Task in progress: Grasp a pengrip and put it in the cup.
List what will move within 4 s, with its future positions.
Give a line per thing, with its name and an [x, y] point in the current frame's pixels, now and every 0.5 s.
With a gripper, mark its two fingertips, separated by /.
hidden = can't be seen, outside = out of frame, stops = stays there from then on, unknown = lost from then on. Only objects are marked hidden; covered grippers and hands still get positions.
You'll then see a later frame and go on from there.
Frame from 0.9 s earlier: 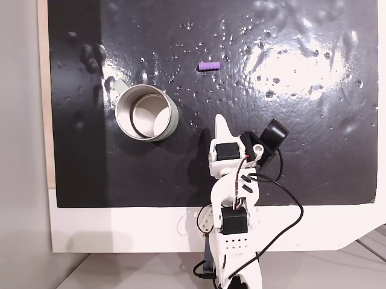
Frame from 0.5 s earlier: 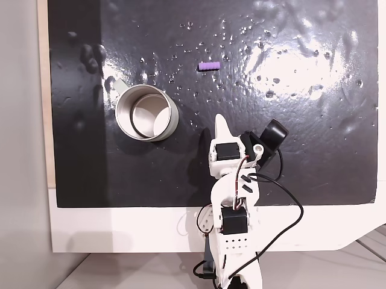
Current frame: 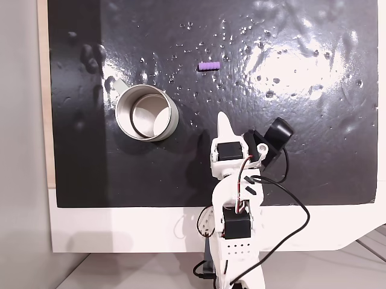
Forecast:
gripper: [227, 112]/[227, 112] [219, 87]/[221, 72] [223, 73]/[228, 54] [221, 63]/[227, 47] [210, 68]/[214, 53] [210, 72]/[211, 70] [211, 60]/[212, 59] [202, 68]/[202, 67] [142, 106]/[141, 105]

